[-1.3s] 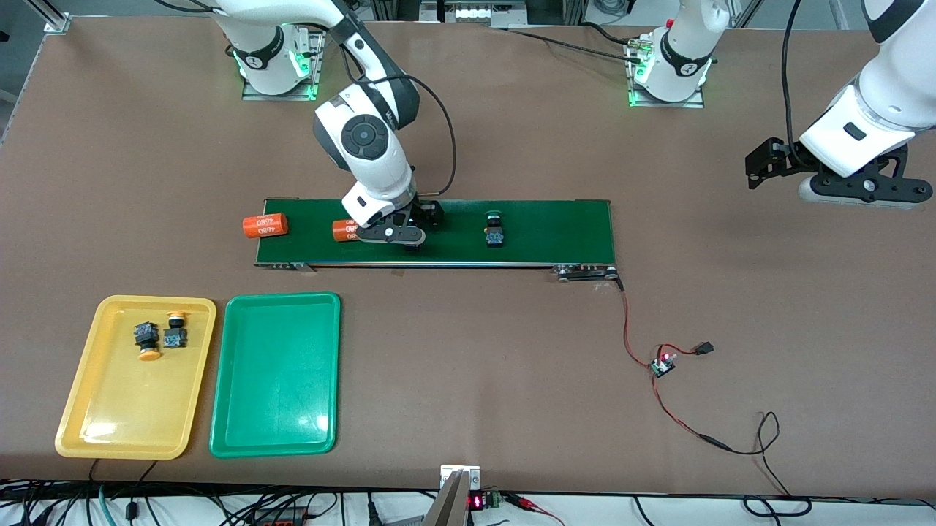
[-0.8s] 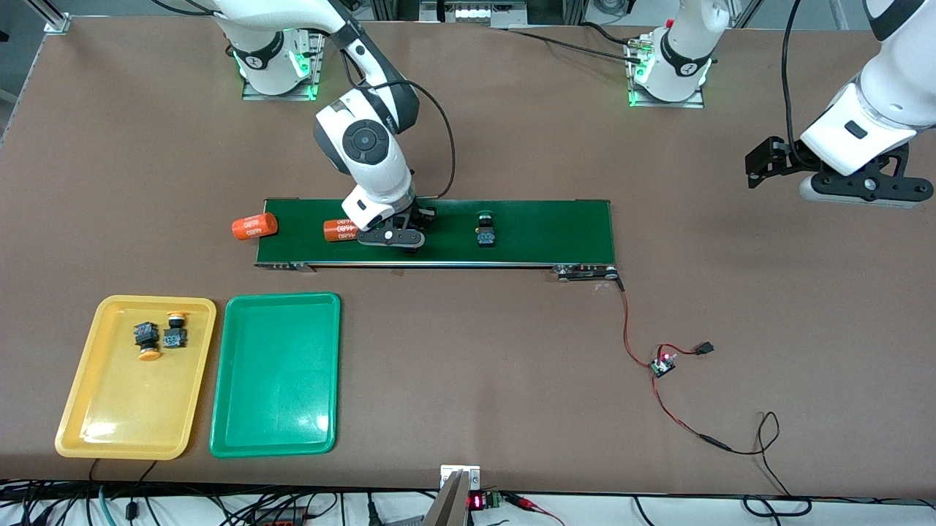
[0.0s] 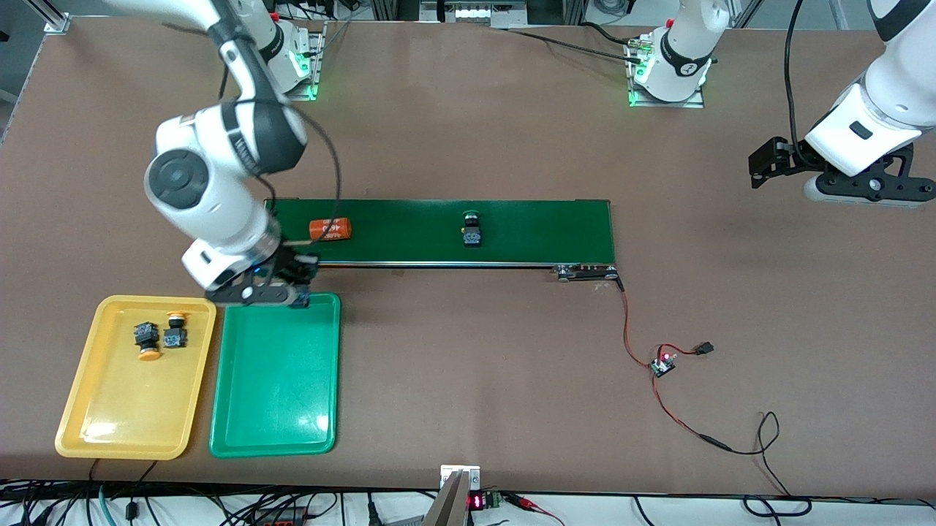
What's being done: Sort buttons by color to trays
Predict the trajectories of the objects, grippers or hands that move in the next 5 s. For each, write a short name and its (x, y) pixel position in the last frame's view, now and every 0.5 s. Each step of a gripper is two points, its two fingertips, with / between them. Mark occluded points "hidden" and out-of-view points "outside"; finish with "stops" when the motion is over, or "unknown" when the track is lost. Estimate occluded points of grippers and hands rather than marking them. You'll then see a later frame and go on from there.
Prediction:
black button with green cap: (297, 294) (262, 329) (254, 341) stops
black button with green cap: (471, 229) (462, 229) (453, 229) (444, 229) (435, 229) (426, 229) (418, 229) (410, 229) (401, 229) (392, 229) (364, 254)
orange cylinder: (331, 229) (320, 229) (311, 229) hidden hidden hidden hidden (268, 228) (259, 228) (243, 244) (232, 262)
robot's right gripper: (289, 281)/(305, 281) (246, 327)/(260, 327) (243, 336)/(258, 335) (228, 332)/(266, 330) (301, 258)/(339, 261) (350, 227)/(389, 229) (370, 222)/(409, 221) (372, 226)/(412, 223) (376, 229)/(415, 225) (380, 235)/(409, 232) (367, 261)/(385, 260)

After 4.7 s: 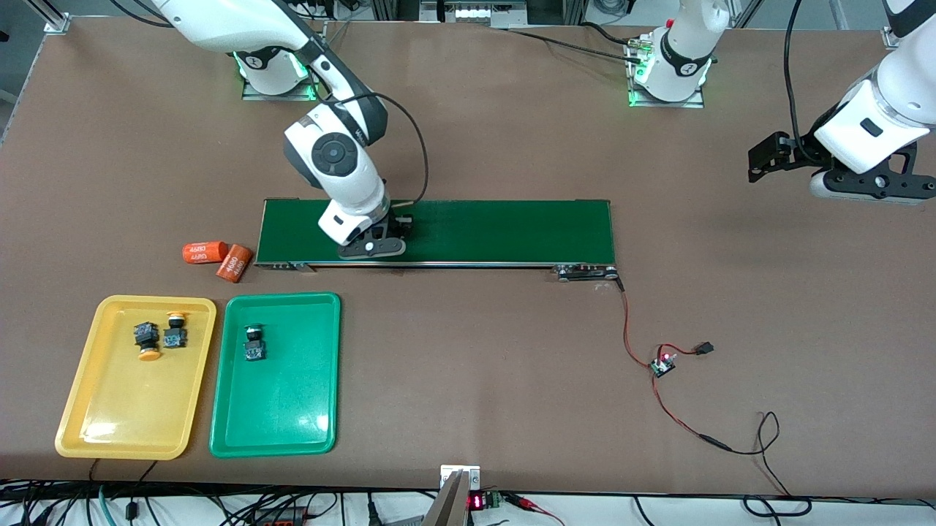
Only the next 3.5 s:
black button with green cap: (389, 229) (342, 275) (297, 328) (301, 334) stops
robot's right gripper: (381, 242)/(398, 241) (343, 282)/(362, 281) (290, 336)/(308, 333) (286, 341)/(308, 338) (263, 347)/(304, 342) (151, 280)/(202, 284) (96, 216)/(152, 223) (107, 216)/(161, 223)

